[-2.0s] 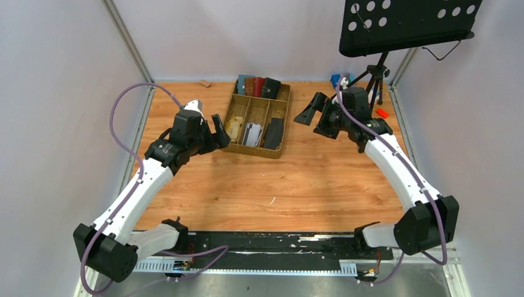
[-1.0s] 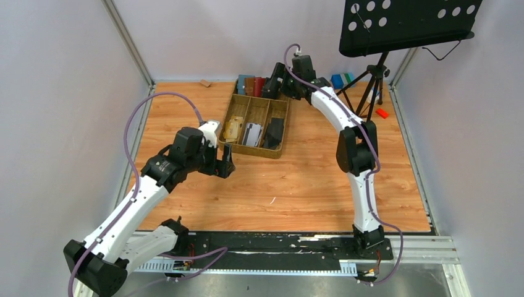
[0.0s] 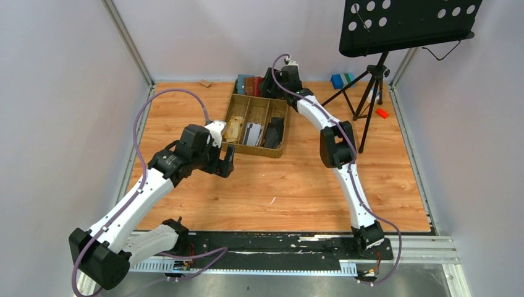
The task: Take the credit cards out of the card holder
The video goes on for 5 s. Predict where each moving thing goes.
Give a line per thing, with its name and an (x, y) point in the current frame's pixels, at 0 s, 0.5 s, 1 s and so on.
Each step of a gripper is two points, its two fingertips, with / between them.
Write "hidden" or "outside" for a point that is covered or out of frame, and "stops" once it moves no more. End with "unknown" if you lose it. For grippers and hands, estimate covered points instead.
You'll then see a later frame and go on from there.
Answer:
black card holder: (269, 88) (269, 88) (269, 88) (269, 88) (269, 87) (270, 84) (283, 82) (305, 138) (308, 165) (309, 173) (309, 173)
robot's left gripper: (212, 161)/(234, 169) (213, 160)/(235, 167) (213, 163)/(235, 169) (214, 163)/(236, 170) (218, 163)/(239, 170) (219, 163)/(239, 169) (222, 162)/(242, 168) (239, 164)/(257, 168) (259, 168)/(279, 172) (270, 170)/(290, 172) (258, 175)/(278, 176)
robot's right gripper: (262, 84)/(278, 89) (270, 84)/(274, 85) (263, 81)/(278, 86) (265, 83)/(282, 87) (262, 83)/(274, 88) (267, 82)/(269, 83) (283, 59)/(285, 60) (304, 131)/(308, 133) (308, 147)/(329, 150) (310, 173)/(330, 174) (309, 180)/(327, 181)

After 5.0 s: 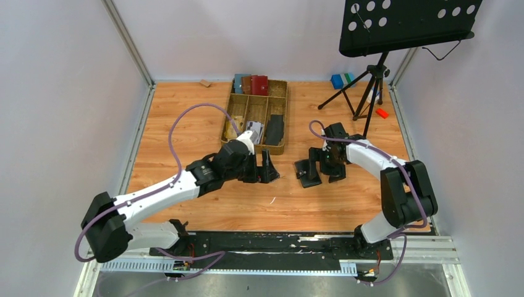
black card holder: (309, 173) (308, 174) (302, 166) (293, 169) (290, 173) (288, 175) (289, 188) (285, 188) (285, 188) (283, 190) (275, 193)
robot's left gripper: (259, 175)/(279, 175) (254, 178)/(273, 177) (260, 181)/(279, 180) (270, 180)/(288, 179) (266, 181)/(279, 178) (272, 181)/(273, 181) (271, 183)/(271, 183) (276, 182)/(276, 182) (281, 179)/(281, 179) (255, 190)/(255, 190) (245, 201)/(245, 201)
robot's right gripper: (309, 179)/(327, 181) (309, 181)/(318, 181) (307, 176)/(309, 176) (298, 179)/(299, 179) (296, 183)/(297, 183) (294, 183)/(295, 184) (293, 186)/(308, 189) (294, 188)/(306, 190) (295, 190)/(303, 191) (295, 189)/(308, 189) (297, 191)/(311, 190)

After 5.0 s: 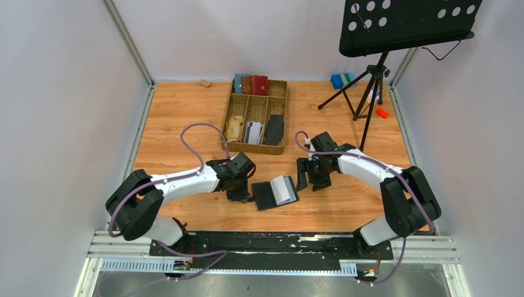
black card holder: (275, 193) (277, 193) (284, 194) (286, 194) (287, 194) (287, 194) (293, 191) (291, 190) (290, 190) (288, 189) (285, 189)
silver credit card with dark stripe: hidden (288, 190) (295, 191) (296, 192) (297, 192) (298, 192) (302, 190) (299, 190) (298, 190) (296, 189) (293, 188)
robot's left gripper: (245, 201)/(245, 201) (247, 201)/(247, 201) (255, 199)/(256, 199) (259, 195)/(263, 194) (259, 199)/(268, 197) (260, 201)/(272, 198) (267, 196)/(268, 196) (265, 192)/(265, 192) stops
robot's right gripper: (298, 190)/(311, 190) (287, 195)/(300, 192) (277, 199)/(288, 195) (280, 201)/(281, 201) (279, 201)/(279, 201) (279, 200)/(279, 200) (279, 197)/(279, 197) (296, 177)/(301, 176) (305, 187)/(319, 192) (297, 185)/(306, 189) (297, 181)/(301, 184)

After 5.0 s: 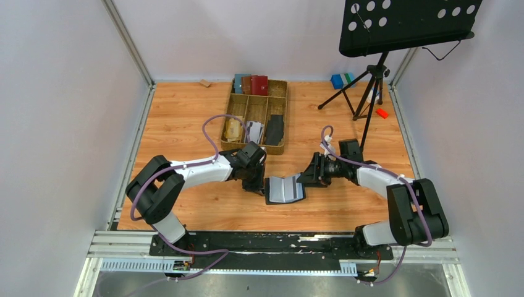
black card holder: (285, 189) (283, 188) (286, 185) (284, 177) (281, 170) (278, 164) (276, 161) stops
silver credit card with dark stripe: (292, 188) (289, 186) (292, 183) (289, 175) (286, 167) (284, 162) (282, 158) (281, 158) (280, 157) (279, 156) (265, 156)
robot's left gripper: (264, 194)/(264, 194) (264, 195)/(264, 195) (258, 189)/(266, 189) (271, 179)/(278, 178) (278, 177)/(283, 176) (279, 174)/(284, 172) (278, 172)/(282, 169) (269, 168)/(274, 163) (272, 165)/(273, 163) (273, 162)/(273, 162) (260, 160)/(260, 160)
robot's right gripper: (297, 181)/(301, 184) (291, 186)/(293, 187) (297, 182)/(297, 183) (296, 176)/(296, 176) (293, 169)/(294, 169) (290, 163)/(290, 163) (288, 159)/(289, 159) stops

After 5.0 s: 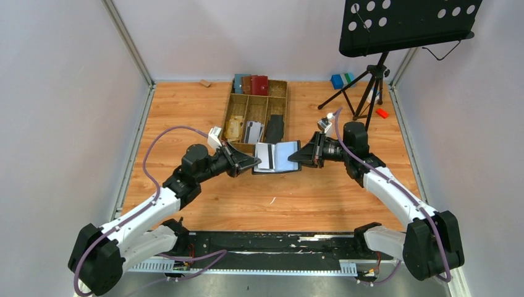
black card holder: (276, 158) (286, 163) (302, 172) (301, 169) (301, 169) (299, 168) (286, 163) (279, 163) (279, 162) (277, 158) (276, 159)
silver credit card with dark stripe: (265, 156) (263, 153) (255, 134) (255, 128) (254, 132) stops
robot's left gripper: (260, 160)/(260, 160) (258, 155)/(258, 155) (251, 136)/(251, 136) (252, 125)/(252, 125) (253, 133)/(253, 133) (243, 131)/(252, 130) (255, 157)/(272, 154) (259, 173)/(269, 165) (267, 179)/(273, 170) (260, 183)/(266, 173) (268, 178)/(271, 169)
robot's right gripper: (288, 159)/(288, 159) (297, 164)/(297, 164) (311, 172)/(311, 172) (311, 168)/(311, 168) (311, 168)/(312, 168) (311, 169)/(311, 169) (296, 164)/(297, 164) (290, 163)/(290, 163) stops

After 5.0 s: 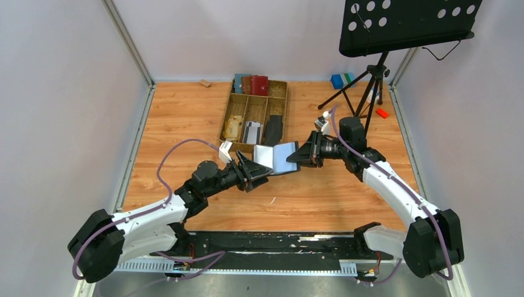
black card holder: (276, 158) (275, 162) (272, 162) (272, 166) (272, 169) (274, 171) (270, 171) (266, 172) (269, 173) (272, 179) (279, 188)
robot's left gripper: (268, 179)/(272, 169) (269, 167)/(269, 167) (268, 168)/(268, 168) (271, 173)/(271, 173) (270, 176)/(271, 175) (268, 180)/(282, 172) (269, 180)/(282, 171) (266, 178)/(277, 167) (269, 173)/(273, 169) (269, 173)/(270, 172) (271, 182)/(271, 182)
robot's right gripper: (287, 160)/(287, 160) (285, 164)/(286, 165) (285, 167)/(285, 167) (281, 171)/(282, 171) (281, 174)/(281, 174) (282, 176)/(282, 176) (278, 176)/(279, 176) (276, 177)/(276, 177) (275, 177)/(275, 177) (271, 176)/(281, 180) (275, 190)/(288, 196)

